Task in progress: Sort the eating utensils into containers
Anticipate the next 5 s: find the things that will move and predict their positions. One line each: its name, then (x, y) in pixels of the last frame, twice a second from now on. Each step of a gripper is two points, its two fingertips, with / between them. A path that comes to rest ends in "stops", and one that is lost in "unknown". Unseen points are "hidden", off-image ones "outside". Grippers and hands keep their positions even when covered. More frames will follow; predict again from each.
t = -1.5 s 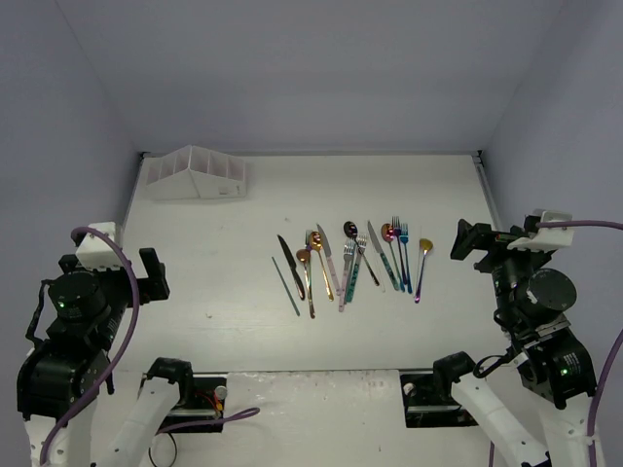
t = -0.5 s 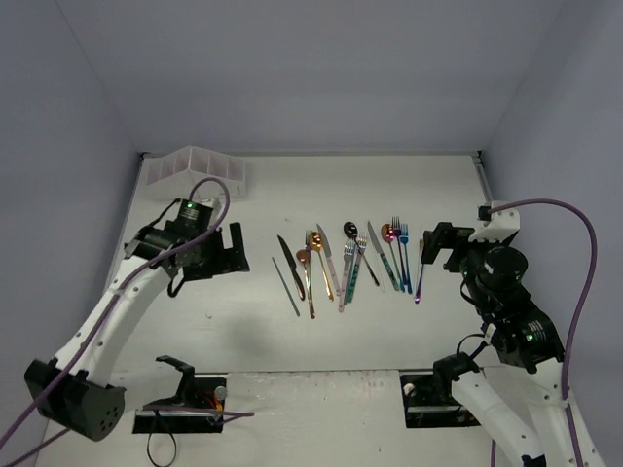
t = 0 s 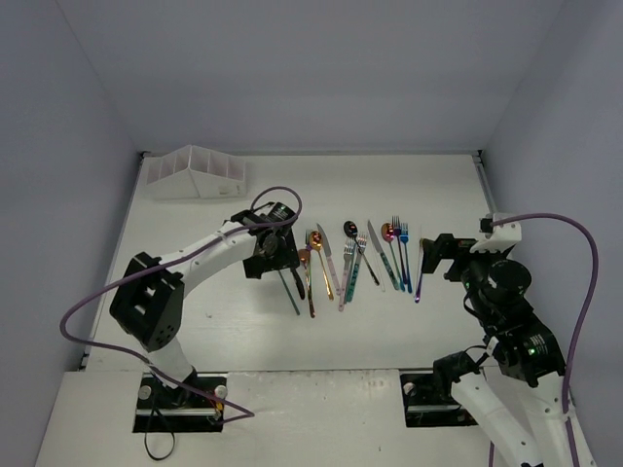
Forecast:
teal chopstick: (285, 286) (278, 282) (270, 277) (263, 273) hidden hidden hidden hidden hidden (153, 167) (152, 166)
robot's left gripper: (260, 276)/(289, 270) (268, 280)/(287, 274) (276, 279)/(280, 278) (257, 257)/(259, 257) (138, 153)/(140, 153) (137, 133)/(139, 133) (146, 139)/(148, 138) (150, 156)/(156, 155) (134, 157)/(158, 150) (163, 195)/(192, 182) (168, 259)/(198, 249)
robot's right gripper: (424, 240)/(467, 240) (428, 242)/(471, 243) (430, 243)/(473, 244) (427, 245)/(470, 244) (409, 240)/(450, 234) (396, 240)/(433, 232) (385, 244)/(421, 237) (384, 250)/(419, 243) (385, 251)/(420, 247) (382, 256)/(410, 260) (383, 256)/(392, 257)

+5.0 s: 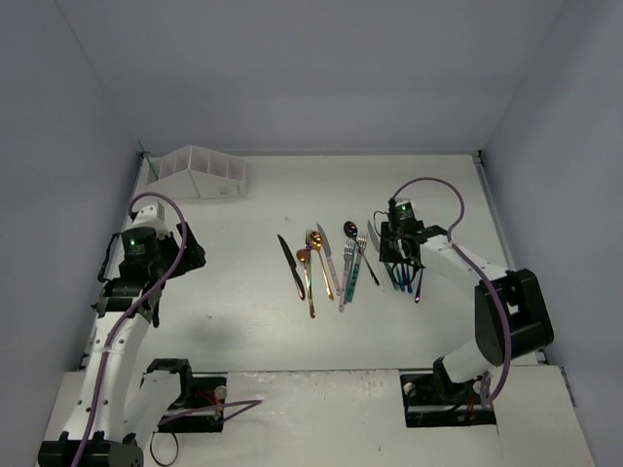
white chopstick: (375, 258) (376, 258) (377, 258) (340, 223) (314, 210) (306, 205) hidden hidden hidden hidden hidden
robot's left gripper: (169, 260)/(199, 251) (171, 266)/(201, 257) (178, 265)/(207, 256) (223, 224)/(247, 220) (288, 214)/(315, 216) (313, 205)/(316, 205) (244, 181)/(247, 181) (136, 125)/(139, 125) (147, 128)/(149, 127) (150, 146)/(152, 146) (142, 158)/(157, 155)
robot's right gripper: (382, 258)/(391, 258) (376, 264)/(382, 264) (379, 260)/(381, 260) (348, 227)/(351, 226) (318, 234)/(320, 233) (315, 231)/(318, 229) (318, 232)/(350, 215) (326, 251)/(359, 234) (329, 266)/(361, 250) (329, 271)/(360, 256) (331, 275)/(363, 261)

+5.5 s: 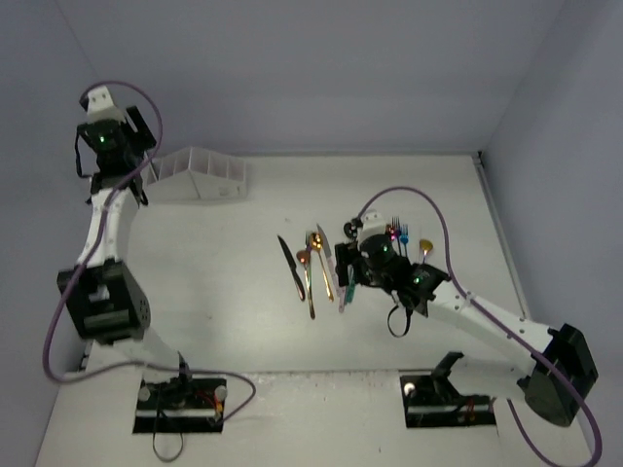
teal chopstick: (350, 274) (350, 274) (350, 274) (350, 274) (351, 274) (348, 261) (308, 252) (303, 257) (276, 237) (199, 185) (140, 151)
robot's left gripper: (117, 139)/(146, 129) (181, 232)/(210, 226) (189, 267)/(218, 263) (189, 267)/(218, 264) (190, 268)/(218, 264) (192, 263)/(221, 259) (242, 236)/(263, 232) (286, 232)/(298, 231) (286, 223)/(288, 222) (176, 163)/(179, 162) (131, 127)/(133, 127)
robot's right gripper: (337, 267)/(366, 260) (350, 260)/(356, 260) (349, 265)/(353, 265) (352, 266)/(355, 266) (352, 265)/(354, 266) (344, 249)/(346, 249) (303, 244)/(305, 242) (295, 248)/(296, 246) (284, 254)/(305, 234) (307, 255)/(335, 236) (318, 259)/(347, 241)

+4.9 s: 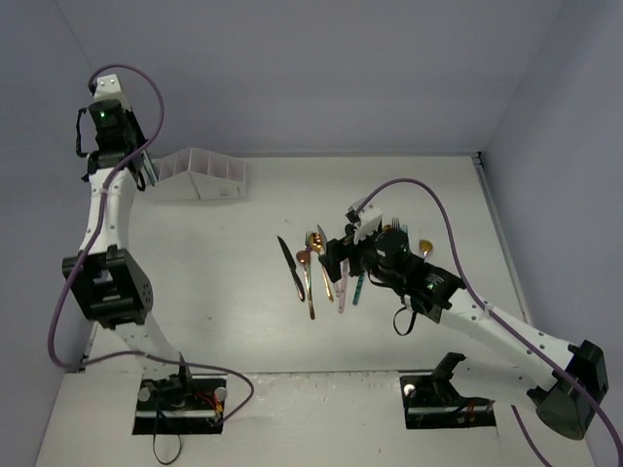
teal chopstick: (139, 152) (141, 147) hidden hidden hidden (155, 163) stops
white chopstick: (419, 261) (419, 261) (419, 261) (419, 261) (419, 261) (419, 261) (419, 261) (419, 261) (419, 261) (411, 257) (354, 225)
robot's left gripper: (132, 132)/(135, 131) (133, 124)/(135, 123) (144, 143)/(146, 143) (140, 148)/(154, 145) (128, 141)/(155, 131) (206, 202)/(236, 199) (214, 253)/(243, 256) (215, 255)/(244, 257) (215, 256)/(244, 258) (222, 254)/(250, 255) (272, 230)/(298, 235)
robot's right gripper: (319, 256)/(348, 238) (315, 272)/(342, 254) (314, 273)/(341, 257) (317, 272)/(345, 257) (361, 251)/(393, 249) (405, 250)/(417, 254) (408, 259)/(417, 262) (412, 257)/(423, 261) (415, 259)/(420, 261) (415, 252)/(418, 253) (358, 217)/(360, 216)

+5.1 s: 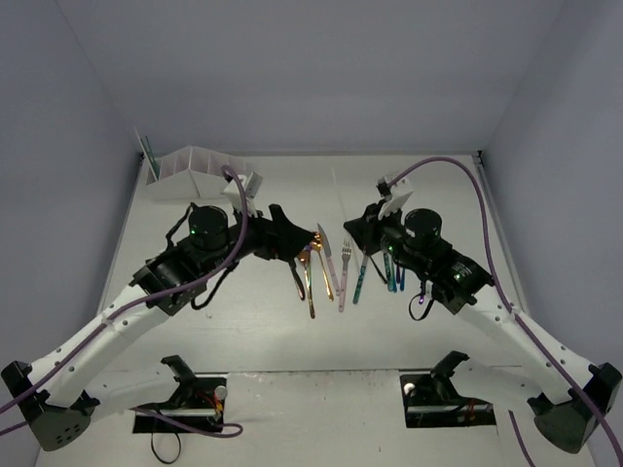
white chopstick: (346, 220) (334, 227) (325, 230) (320, 230) (318, 227) (267, 204) (179, 165) (142, 143) hidden hidden hidden
robot's left gripper: (287, 228)/(312, 234) (320, 225)/(338, 230) (310, 222)/(332, 227) (297, 216)/(321, 220) (325, 217)/(327, 218) (281, 192)/(284, 192) (147, 130)/(150, 129) (134, 130)/(137, 129) (143, 143)/(145, 143) (145, 161)/(157, 158) (124, 138)/(150, 126)
robot's right gripper: (346, 222)/(348, 221) (326, 230)/(328, 229) (324, 227)/(326, 226) (321, 232)/(323, 230) (321, 235)/(323, 233) (315, 237)/(340, 222) (330, 235)/(359, 223) (321, 252)/(347, 239) (319, 258)/(345, 245) (321, 259)/(347, 246) (333, 255)/(362, 244)

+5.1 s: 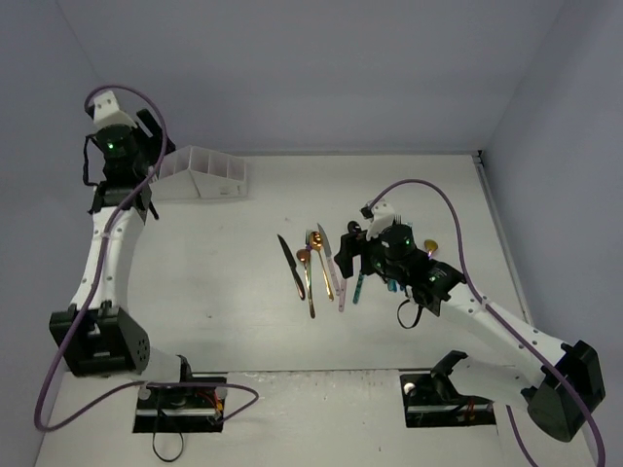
pink-handled fork: (345, 275) (345, 275) (345, 275) (345, 275) (345, 275) (345, 274) (314, 263) (299, 261) (291, 251) (221, 189) (189, 156)
robot's left gripper: (138, 146)/(165, 133) (193, 247)/(226, 238) (194, 276)/(227, 272) (194, 274)/(227, 270) (193, 274)/(226, 270) (195, 273)/(228, 270) (230, 249)/(256, 245) (277, 239)/(301, 239) (287, 229)/(289, 229) (213, 170)/(215, 169) (159, 111)/(161, 111)
robot's right gripper: (336, 257)/(365, 246) (346, 263)/(376, 255) (355, 278)/(377, 278) (355, 273)/(372, 274) (339, 272)/(353, 272) (345, 272)/(349, 272) (306, 255)/(310, 253) (293, 262)/(297, 259) (289, 260)/(299, 253) (296, 263)/(325, 245) (305, 265)/(334, 249)

